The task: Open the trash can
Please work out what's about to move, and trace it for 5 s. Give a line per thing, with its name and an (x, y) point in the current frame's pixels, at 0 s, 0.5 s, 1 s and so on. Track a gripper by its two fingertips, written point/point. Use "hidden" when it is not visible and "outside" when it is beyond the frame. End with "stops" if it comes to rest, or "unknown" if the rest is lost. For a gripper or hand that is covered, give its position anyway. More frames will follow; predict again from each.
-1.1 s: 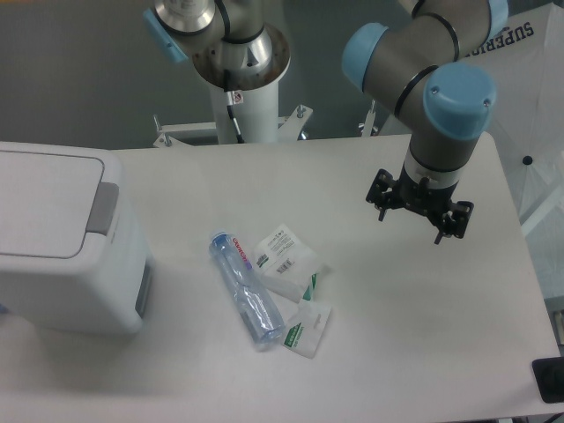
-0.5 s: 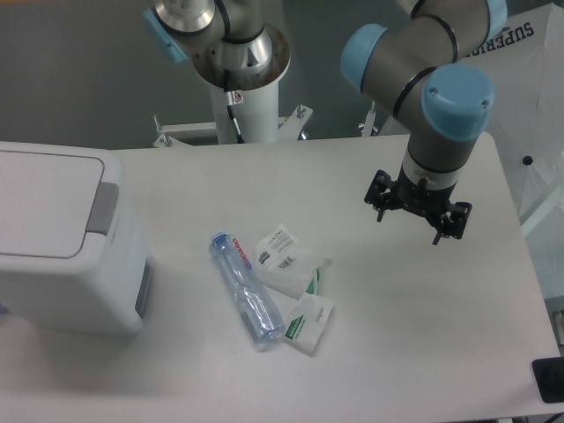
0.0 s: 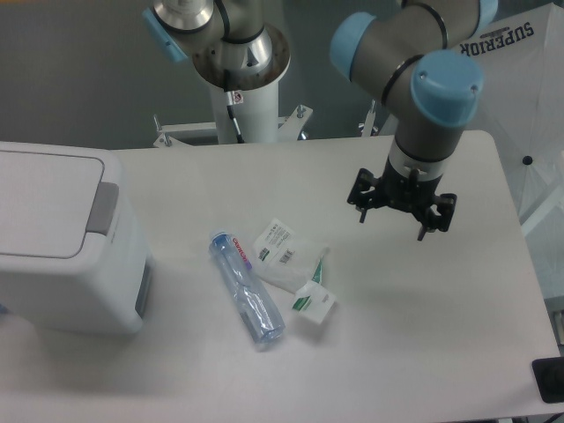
gripper: (420, 233)/(366, 218) (366, 242)/(310, 225) (279, 249)/(217, 227) (230, 233)/(165, 211) (185, 223)/(121, 200) (172, 230)/(109, 206) (175, 238)/(113, 214) (172, 240)/(111, 216) (172, 241)/(111, 218) (172, 241)/(110, 217) (232, 255)/(165, 236)

